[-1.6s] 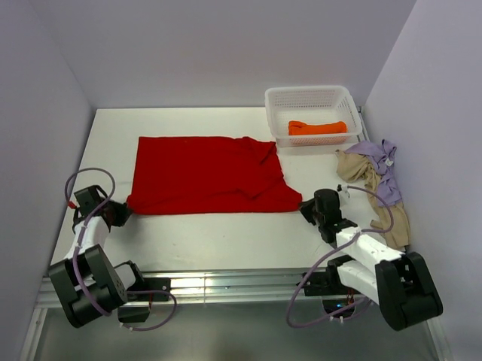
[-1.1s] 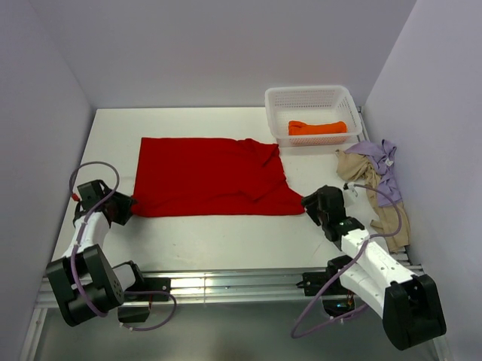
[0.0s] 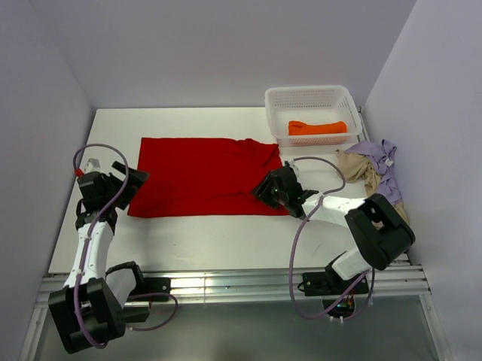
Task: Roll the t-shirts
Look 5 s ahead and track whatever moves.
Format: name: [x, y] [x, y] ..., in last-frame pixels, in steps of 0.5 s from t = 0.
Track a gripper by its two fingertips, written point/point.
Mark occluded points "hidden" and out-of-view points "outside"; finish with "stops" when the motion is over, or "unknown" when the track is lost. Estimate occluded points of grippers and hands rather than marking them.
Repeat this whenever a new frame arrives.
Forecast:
robot's left gripper: [135, 192]/[147, 174] [144, 194]/[156, 178] [145, 195]/[158, 179] [151, 196]/[164, 181] [187, 194]/[204, 185] [217, 199]/[236, 193] [222, 199]/[241, 194] [221, 199]/[240, 193] stops
robot's right gripper: [251, 192]/[259, 197] [250, 194]/[253, 196] [239, 172]/[239, 172] [241, 172]/[246, 174] [270, 188]/[275, 191] [274, 185]/[280, 189] [274, 186]/[277, 188] [273, 187]/[273, 187] [268, 177]/[268, 177] [268, 165]/[268, 165] [267, 159]/[270, 165]

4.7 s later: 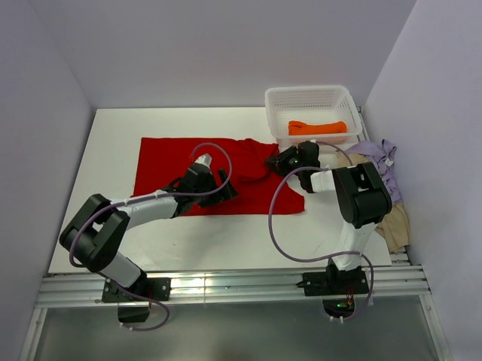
robot's left gripper: [218, 200]/[237, 194] [215, 199]/[234, 193] [203, 197]/[223, 190] [163, 203]/[179, 189] [144, 216]/[154, 198] [136, 228]/[142, 211] [138, 214]/[138, 214] [125, 183]/[125, 183] [139, 221]/[139, 221] [135, 218]/[135, 218] [127, 225]/[133, 203]
robot's right gripper: [266, 160]/[267, 163] [274, 159]/[277, 164] [289, 184]/[297, 193] [294, 209]/[302, 218] [295, 204]/[300, 212] [298, 207]/[298, 207] [298, 206]/[298, 206] [296, 171]/[296, 171] [301, 214]/[301, 214] [303, 214]/[303, 214] [303, 214]/[308, 222]

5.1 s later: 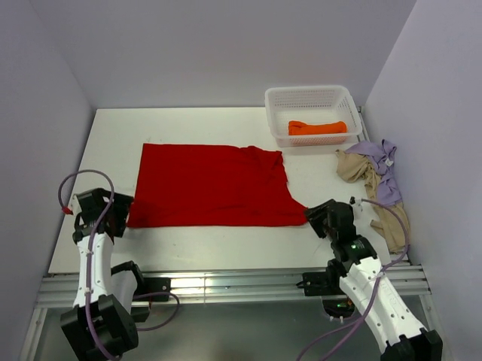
robot's left gripper: [125, 222]/[131, 200] [120, 188]/[131, 168] [138, 172]/[149, 155] [156, 173]/[167, 158] [158, 172]/[168, 156] [154, 173]/[163, 158] [151, 176]/[162, 161] [151, 178]/[163, 163] [153, 181]/[167, 167] [140, 160]/[154, 145] [132, 158]/[142, 146]
robot's right gripper: [305, 211]/[310, 219] [291, 179]/[299, 185] [260, 149]/[269, 149] [256, 154]/[265, 152] [257, 154]/[264, 152] [263, 159]/[263, 159] [259, 144]/[259, 144] [258, 151]/[258, 151] [262, 155]/[262, 155] stops

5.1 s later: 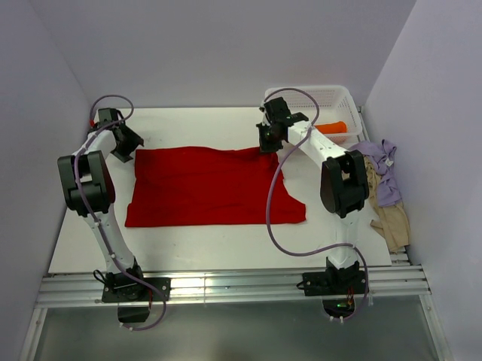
robot's left gripper: [133, 158]/[142, 146] [133, 156]/[141, 147] [135, 154]/[141, 149] [138, 151]/[138, 151] [141, 152]/[141, 152] [137, 151]/[137, 151] [129, 152]/[129, 152] [130, 157]/[130, 157] [129, 160]/[129, 160] [130, 168]/[130, 168] [128, 168]/[128, 168]
robot's right gripper: [260, 154]/[260, 154] [259, 154]/[259, 154] [259, 154]/[259, 154] [259, 154]/[259, 154] [264, 151]/[264, 151] [266, 151]/[266, 151] [267, 156]/[267, 156] [269, 161]/[269, 161] [271, 164]/[271, 164] [271, 173]/[271, 173] [271, 173]/[271, 173]

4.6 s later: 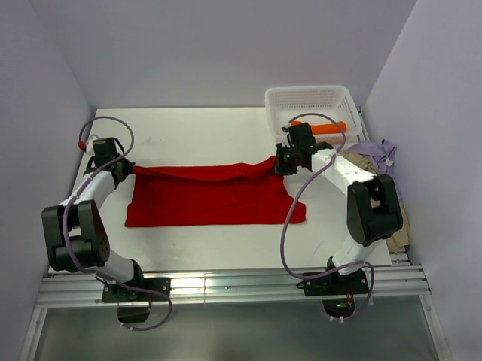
robot's left gripper: [129, 168]/[129, 168] [128, 170]/[128, 170] [128, 175]/[128, 175] [121, 195]/[132, 180] [127, 185]/[137, 172] [133, 179]/[139, 171] [137, 172]/[137, 172] stops
robot's right gripper: [271, 174]/[271, 174] [271, 174]/[271, 174] [272, 178]/[272, 178] [273, 185]/[278, 186] [277, 174]/[284, 176] [277, 171]/[283, 173] [276, 168]/[283, 169] [263, 157]/[271, 157] [266, 161]/[271, 160] [266, 165]/[272, 163] [265, 165]/[271, 163]

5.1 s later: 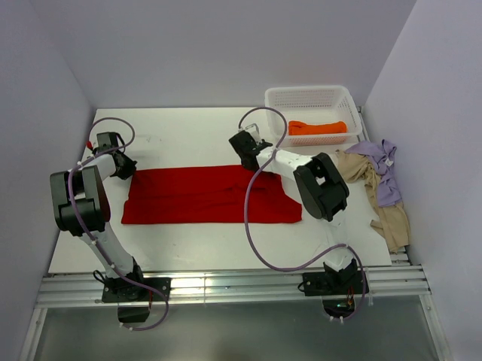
robot's right gripper: [265, 165]/[271, 163] [264, 164]/[270, 161] [266, 166]/[271, 164] [272, 166]/[272, 166] [285, 161]/[285, 161] [289, 163]/[289, 163] [290, 150]/[292, 151] [289, 152]/[294, 155] [277, 151]/[284, 153] [268, 164]/[274, 165] [249, 188]/[253, 187]

